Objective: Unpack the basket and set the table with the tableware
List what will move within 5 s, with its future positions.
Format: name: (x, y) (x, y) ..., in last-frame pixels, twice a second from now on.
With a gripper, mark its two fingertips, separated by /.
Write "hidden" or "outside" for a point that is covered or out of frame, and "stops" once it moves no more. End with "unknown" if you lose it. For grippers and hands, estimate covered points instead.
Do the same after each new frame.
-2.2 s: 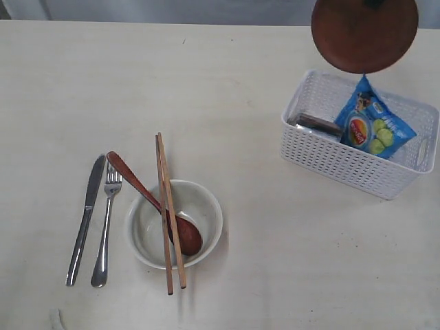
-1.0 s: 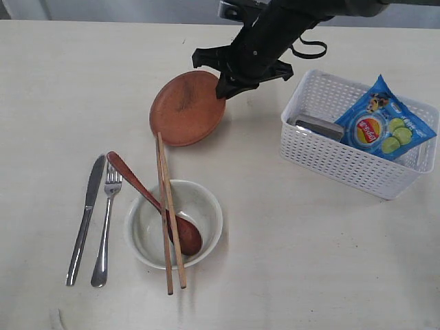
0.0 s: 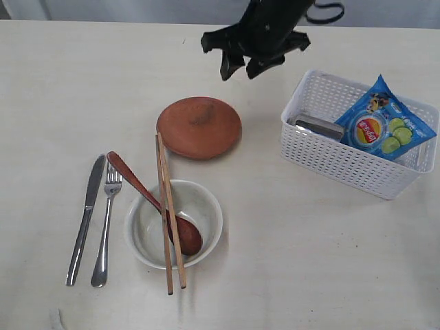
blue chips bag: (381, 125) (381, 125) (384, 117) (388, 110) (391, 102) (300, 96) (210, 89) (196, 113) (184, 120) (193, 132) (193, 132)
robot's right gripper: (223, 77)/(249, 76) (341, 24)/(375, 26) (401, 123)/(435, 114) (398, 134)/(421, 128) (427, 101)/(428, 100) outside (230, 90)/(231, 90) (215, 120)/(215, 120) (186, 124)/(206, 127) (230, 111)/(261, 105) (351, 125)/(386, 136)

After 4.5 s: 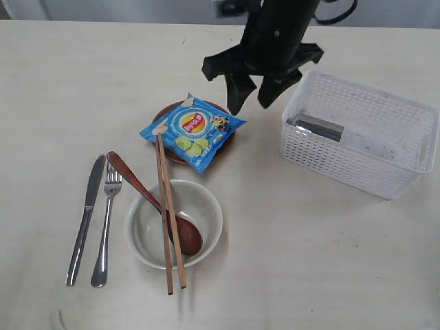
stainless steel cup: (316, 133) (316, 133) (316, 133) (322, 133) (329, 118) (312, 57) (181, 60) (137, 88) (119, 108) (118, 113) (114, 116)
robot's right gripper: (230, 111)/(261, 105) (351, 125)/(386, 136) (328, 126)/(353, 143) (307, 122)/(328, 141) (312, 119)/(314, 121) (298, 25)/(301, 26) (147, 63)/(151, 62) (84, 108)/(88, 107) (97, 117)/(101, 116) (97, 121)/(106, 119) (71, 86)/(98, 79)

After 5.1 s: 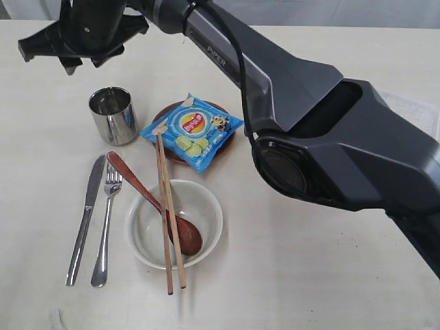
robot's right gripper: (63, 70)/(92, 62) outside outside stops

